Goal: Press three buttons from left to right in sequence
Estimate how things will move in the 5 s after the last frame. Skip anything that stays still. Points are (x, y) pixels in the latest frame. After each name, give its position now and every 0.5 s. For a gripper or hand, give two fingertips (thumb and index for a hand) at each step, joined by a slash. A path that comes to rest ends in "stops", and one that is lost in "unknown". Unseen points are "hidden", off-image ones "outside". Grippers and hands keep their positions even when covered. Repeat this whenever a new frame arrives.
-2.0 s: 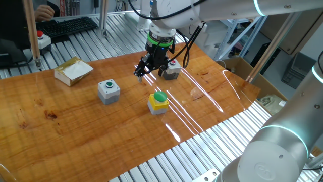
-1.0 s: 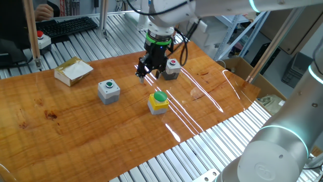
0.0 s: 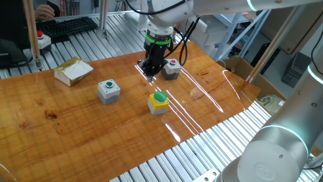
gripper: (150, 81)/(150, 81) (155, 81)/(155, 81) (159, 76)/(159, 76) (162, 70)/(162, 70) (163, 66)/(163, 66) (163, 63)/(163, 63) (163, 63)/(163, 63) (163, 63)/(163, 63) (163, 63)/(163, 63) (163, 63)/(163, 63) (165, 59)/(165, 59)

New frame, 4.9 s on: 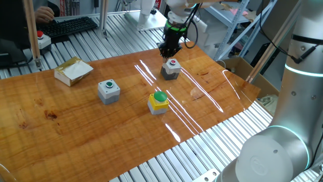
gripper: (164, 62)/(164, 62) (166, 56)/(166, 56) (166, 56)/(168, 55) (164, 55)/(170, 55) (166, 55)/(168, 55) (167, 55)/(167, 55) (170, 56)/(171, 56) (169, 59)/(175, 58) (168, 60)/(175, 59) (167, 61)/(173, 60) (166, 61)/(173, 61)

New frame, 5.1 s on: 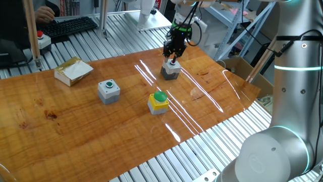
gripper: (166, 61)/(173, 61) (166, 62)/(172, 62) (166, 61)/(172, 61) (166, 59)/(173, 59) (170, 62)/(175, 62) (172, 67)/(176, 67) (174, 73)/(178, 73) (175, 76)/(179, 76) (174, 79)/(178, 78) stops

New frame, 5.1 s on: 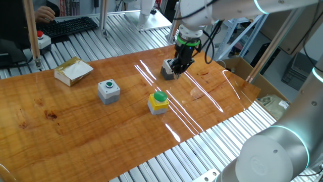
gripper: (176, 78)/(176, 78) (170, 80)/(170, 80) (163, 84)/(163, 84) (161, 89)/(161, 89) (161, 93)/(161, 93) (160, 95)/(160, 95) (160, 94)/(160, 94) (159, 91)/(159, 91) (150, 90)/(154, 90) (138, 89)/(145, 89) (127, 85)/(136, 87)

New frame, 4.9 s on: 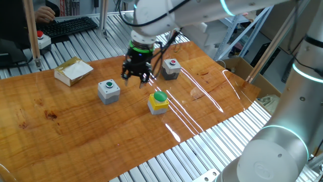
gripper: (127, 85)/(136, 87) (124, 82)/(137, 85) (124, 83)/(137, 85) (124, 83)/(138, 84) (120, 83)/(134, 85) (114, 81)/(128, 83) (113, 83)/(126, 85) (111, 83)/(124, 85) (109, 83)/(126, 86) stops

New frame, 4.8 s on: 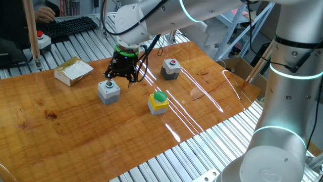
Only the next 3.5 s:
human hand: (52, 13)/(55, 17) (52, 13)/(55, 17) (52, 13)/(55, 17) (52, 13)/(55, 17) (52, 13)/(55, 17) (53, 13)/(56, 17) (56, 13)/(59, 16) (66, 11)/(71, 11)
gripper: (110, 84)/(127, 86) (110, 84)/(128, 87) (110, 85)/(128, 87) (110, 86)/(127, 88) (110, 82)/(128, 84) (113, 78)/(131, 78) (125, 75)/(134, 74) (140, 74)/(140, 73)

